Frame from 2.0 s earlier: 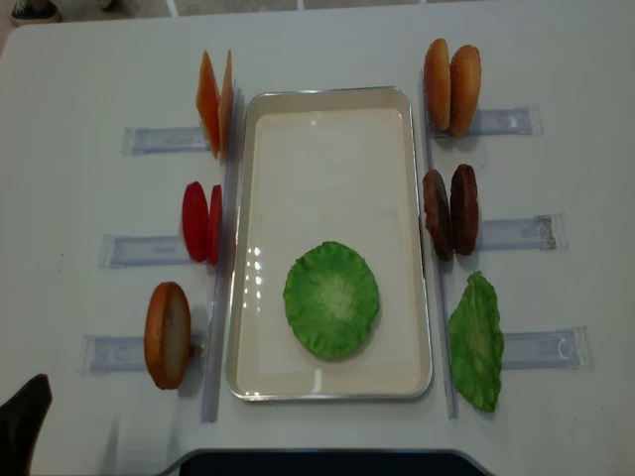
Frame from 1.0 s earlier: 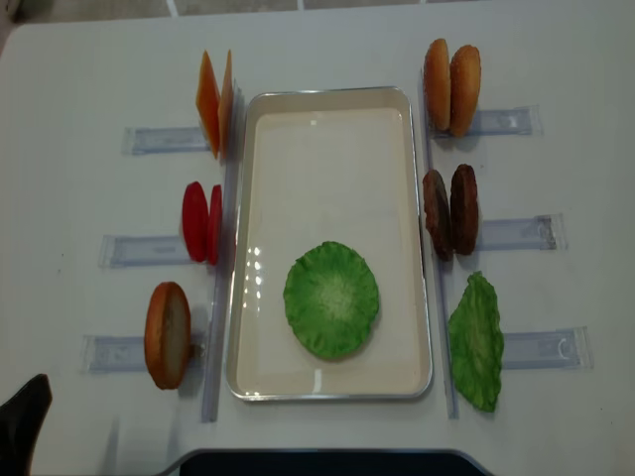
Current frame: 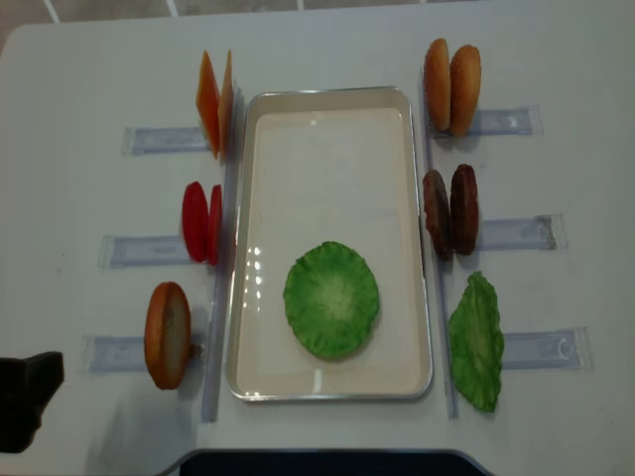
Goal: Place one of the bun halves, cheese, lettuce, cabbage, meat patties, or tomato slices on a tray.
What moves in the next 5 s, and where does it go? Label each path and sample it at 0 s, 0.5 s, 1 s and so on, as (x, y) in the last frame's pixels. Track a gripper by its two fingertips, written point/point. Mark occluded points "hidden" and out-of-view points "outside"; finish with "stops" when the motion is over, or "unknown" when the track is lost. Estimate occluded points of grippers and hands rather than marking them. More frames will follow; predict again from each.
black robot gripper: (62, 359)/(20, 371) (68, 297)/(27, 310) (83, 227)/(35, 238) (103, 177)/(46, 183) (115, 153)/(61, 160) (144, 147)/(91, 150) (196, 162)/(141, 161) (228, 172)/(172, 172) (238, 183)/(181, 183) (247, 202)/(193, 202) (252, 218)/(199, 216)

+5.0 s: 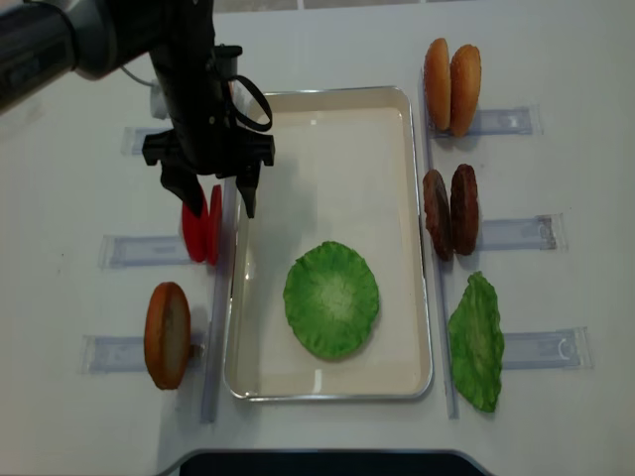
red tomato slice: (214, 224) (214, 224) (214, 224) (213, 224) (212, 223) (207, 224) (199, 226) (193, 229) (242, 241) (291, 254) (327, 268)
black robot gripper: (252, 218)/(199, 216) (246, 222)/(197, 218) (227, 218)/(199, 214) (223, 215)/(203, 212) (218, 212)/(206, 210) (210, 212)/(201, 212) (200, 215)/(190, 217) (191, 219)/(182, 223) (239, 232)/(230, 236) (286, 245)/(278, 250) (322, 258)/(314, 263)

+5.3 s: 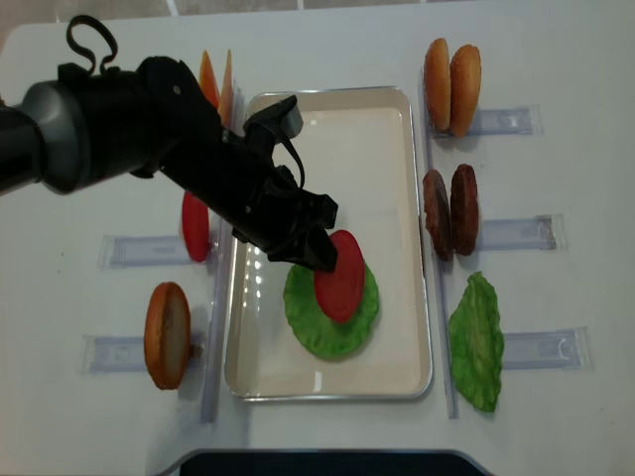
red tomato slice: (339, 276) (342, 273) (347, 280) (346, 287) (340, 292) (336, 297) stops
black robot gripper: (334, 266)/(326, 271) (337, 264)/(329, 269) (342, 270)/(334, 275) (347, 279)/(324, 284) (342, 282)/(305, 286) (326, 280)/(288, 281) (296, 265)/(256, 259) (280, 236)/(233, 228) (273, 207)/(218, 199) (237, 179)/(179, 174) (187, 154)/(129, 152)

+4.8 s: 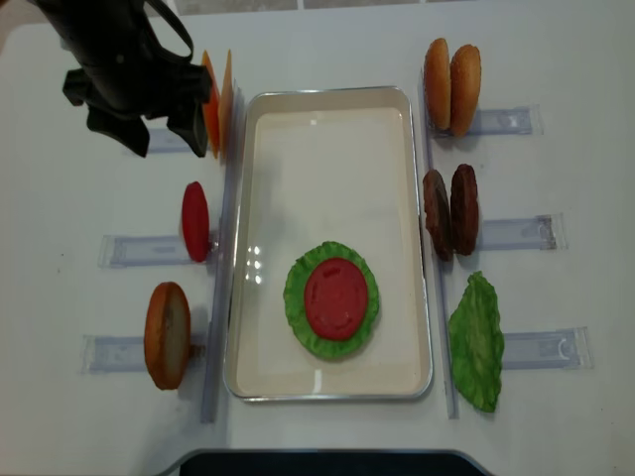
black robot gripper: (202, 157)/(144, 157) (164, 149)/(105, 145) (122, 144)/(62, 145) (108, 164)/(48, 165) (76, 215)/(26, 221) (43, 271)/(3, 282) (33, 324)/(0, 335) (27, 372)/(0, 382) (32, 381)/(0, 389) (36, 389)/(0, 394) (37, 387)/(0, 392)

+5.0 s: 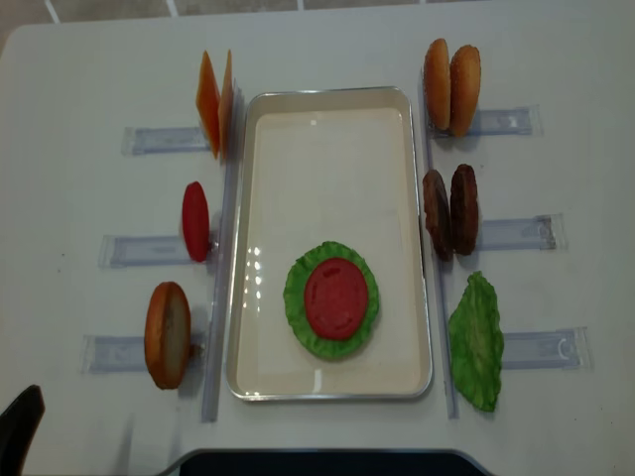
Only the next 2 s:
black robot gripper: (37, 387)/(0, 392) (42, 386)/(0, 391) (38, 385)/(0, 390) (23, 382)/(0, 387) (7, 380)/(0, 385)

